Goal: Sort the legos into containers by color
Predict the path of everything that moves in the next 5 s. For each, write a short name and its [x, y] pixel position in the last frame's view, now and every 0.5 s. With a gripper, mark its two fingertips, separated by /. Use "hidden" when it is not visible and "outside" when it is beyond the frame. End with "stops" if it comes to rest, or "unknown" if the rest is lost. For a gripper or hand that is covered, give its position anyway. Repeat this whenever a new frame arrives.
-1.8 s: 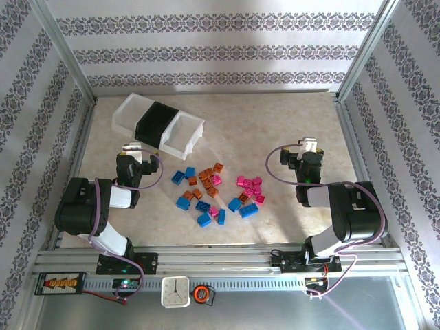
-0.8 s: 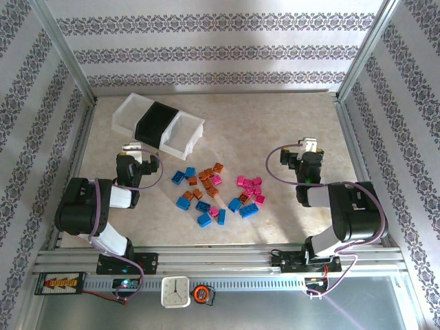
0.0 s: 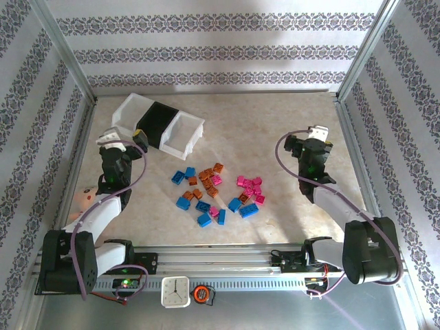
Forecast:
white and black three-bin container: [157, 126] [157, 126] [157, 126] [157, 126] [175, 131] [192, 135] [204, 138] [208, 138] [212, 138] stops
robot's left gripper: [114, 140]/[138, 132] [129, 131]/[146, 121] [162, 128]/[181, 126] [162, 124]/[176, 125] [176, 130]/[181, 130] [208, 137]/[212, 137] [223, 136]/[227, 135] [222, 136]/[236, 134] [193, 136]/[214, 135] [173, 165]/[196, 166] [169, 168]/[192, 169]
robot's right gripper: [296, 134]/[321, 141] [289, 136]/[309, 147] [272, 134]/[294, 141] [270, 139]/[293, 144] [270, 137]/[295, 141] [271, 140]/[295, 145] [271, 144]/[295, 149] [279, 138]/[303, 146] [285, 138]/[305, 150] [245, 176]/[264, 177] [216, 184]/[228, 179]

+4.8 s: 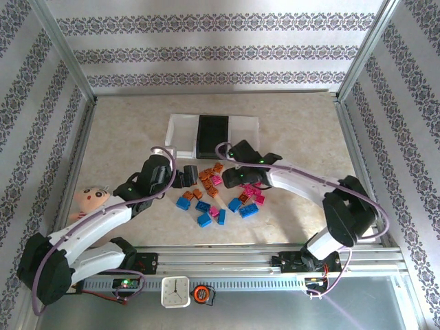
pink lego brick: [216, 180] hidden hidden hidden hidden hidden hidden [240, 141] stops
robot's left gripper: [171, 168]/[194, 169] [167, 169]/[190, 169] [166, 169]/[189, 170] [166, 169]/[189, 170] [164, 169]/[188, 169] [163, 170]/[186, 169] [160, 179]/[184, 177] [160, 188]/[178, 184] [165, 184]/[181, 181] [165, 181]/[180, 181] [170, 160]/[184, 160]
robot's right gripper: [228, 180]/[244, 175] [214, 183]/[224, 179] [214, 183]/[224, 179] [213, 181]/[222, 178] [216, 181]/[222, 179] [234, 146]/[240, 146] [237, 135]/[245, 135] [235, 136]/[249, 136] [240, 151]/[254, 151] [240, 148]/[254, 148] [240, 147]/[254, 147]

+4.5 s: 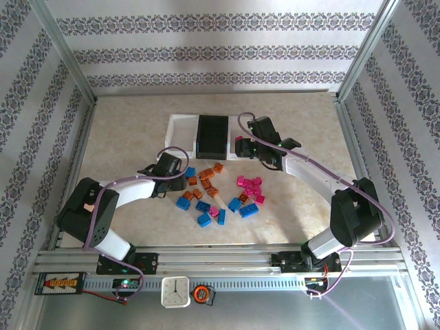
blue lego brick: hidden hidden [177, 177] hidden hidden hidden hidden [219, 141] hidden hidden hidden
robot's left gripper: [165, 181]/[180, 181] [170, 160]/[184, 160] [168, 170]/[182, 169] [174, 172]/[181, 171] [207, 131]/[214, 131] [207, 130]/[224, 130] [183, 152]/[205, 151] [159, 175]/[181, 173] [154, 178]/[177, 174] [151, 180]/[174, 176] [151, 186]/[174, 182]
robot's right gripper: [240, 148]/[254, 148] [240, 147]/[254, 147] [241, 146]/[255, 147] [245, 146]/[259, 146] [249, 153]/[264, 154] [251, 170]/[267, 171] [218, 186]/[232, 182] [208, 193]/[220, 188] [210, 192]/[216, 189] [198, 158]/[203, 156] [174, 131]/[180, 130]

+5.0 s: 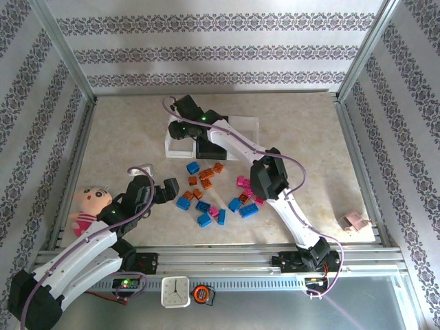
blue lego brick: [183, 204] hidden hidden hidden hidden hidden hidden [204, 141] stops
robot's left gripper: [151, 186]/[174, 182] [162, 193]/[181, 192] [177, 201]/[194, 204] [179, 204]/[189, 207] [185, 186]/[194, 188] [211, 140]/[220, 140] [212, 128]/[227, 130] [193, 133]/[215, 134] [171, 163]/[193, 164] stops
robot's right gripper: [174, 131]/[180, 130] [180, 136]/[193, 134] [205, 145]/[219, 144] [216, 150]/[230, 149] [229, 149]/[243, 149] [246, 158]/[260, 160] [250, 168]/[265, 169] [229, 193]/[243, 189] [216, 225]/[230, 216] [216, 218]/[227, 211] [223, 218]/[228, 215]

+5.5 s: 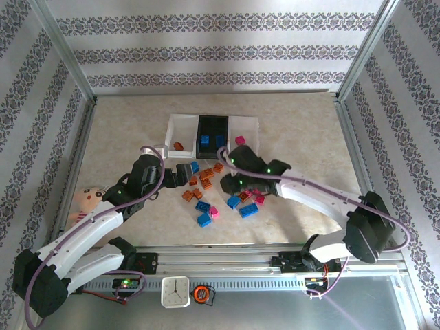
orange lego brick: [192, 181] [192, 181] hidden hidden hidden hidden hidden hidden [190, 135] stops
robot's left gripper: [165, 167]/[188, 167] [165, 174]/[188, 173] [169, 180]/[190, 180] [185, 194]/[202, 198] [185, 180]/[199, 182] [187, 180]/[198, 181] [183, 174]/[190, 175] [175, 135]/[182, 134] [177, 131]/[191, 128] [175, 143]/[196, 139] [162, 175]/[182, 171]
robot's right gripper: [224, 185]/[228, 184] [209, 134]/[213, 133] [205, 129]/[219, 128] [220, 149]/[234, 147] [224, 152]/[238, 150] [227, 151]/[242, 150] [231, 152]/[245, 151] [237, 159]/[252, 159] [242, 168]/[258, 168] [230, 180]/[244, 178] [210, 200]/[222, 193]

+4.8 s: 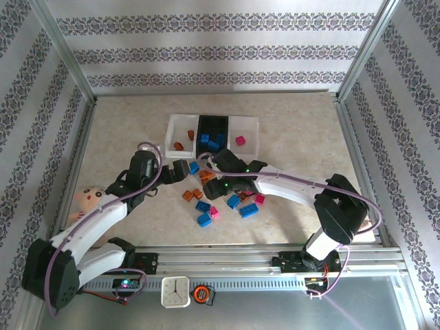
pink lego brick: [214, 212] [214, 212] hidden hidden hidden hidden [236, 150] stops
blue lego brick: [204, 220] [204, 220] [204, 220] [204, 220] [203, 221] [203, 221] hidden hidden hidden hidden [212, 140]
robot's left gripper: [166, 169]/[187, 165] [161, 180]/[181, 176] [161, 182]/[181, 177] [161, 182]/[181, 177] [166, 183]/[186, 179] [178, 192]/[198, 194] [192, 215]/[208, 223] [200, 218]/[209, 223] [203, 198]/[210, 202] [211, 139]/[217, 139] [212, 131]/[224, 131]
robot's right gripper: [209, 191]/[222, 185] [211, 211]/[220, 204] [211, 215]/[219, 209] [217, 205]/[220, 203] [239, 139]/[242, 139] [234, 135]/[247, 135] [239, 143]/[254, 142] [241, 145]/[256, 145] [246, 149]/[261, 150] [250, 161]/[266, 163] [236, 181]/[251, 178]

